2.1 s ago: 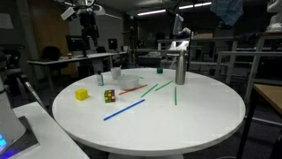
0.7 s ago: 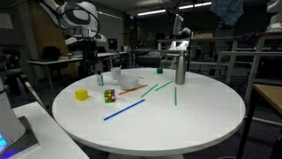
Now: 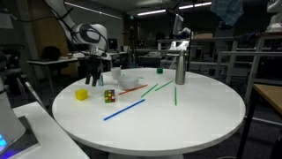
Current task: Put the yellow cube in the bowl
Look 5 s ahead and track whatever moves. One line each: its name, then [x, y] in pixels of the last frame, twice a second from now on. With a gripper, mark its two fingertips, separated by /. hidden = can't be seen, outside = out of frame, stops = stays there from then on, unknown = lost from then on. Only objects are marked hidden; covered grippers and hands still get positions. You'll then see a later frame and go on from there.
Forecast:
yellow cube: [82, 95] [82, 95] [82, 95] [82, 95] [82, 95] [82, 95] [82, 95] [83, 94] [88, 86] [96, 78] [105, 72]
gripper: [94, 87]/[88, 84] [94, 84]/[89, 81] [90, 84]/[85, 81] [90, 84]/[85, 81] [88, 90]/[83, 86] [86, 94]/[81, 90] [83, 97]/[80, 94] [82, 98]/[80, 95] [88, 90]/[86, 88] [96, 80]/[94, 79] [106, 74]/[104, 74]

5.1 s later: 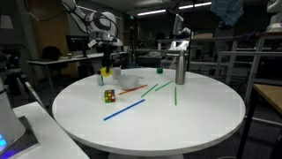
yellow cube: [106, 72] [115, 72] [122, 74] [127, 76] [128, 77] [128, 79] [128, 80] [128, 83] stops
gripper: [108, 73]/[105, 73] [117, 72]/[114, 72] [124, 74]/[121, 74] [129, 77]/[126, 77] [130, 79]/[127, 79] [130, 80]/[127, 81] [130, 82]/[127, 82] [132, 80]/[127, 81] [131, 79]/[126, 80] [130, 71]/[125, 73] [124, 59]/[119, 61]

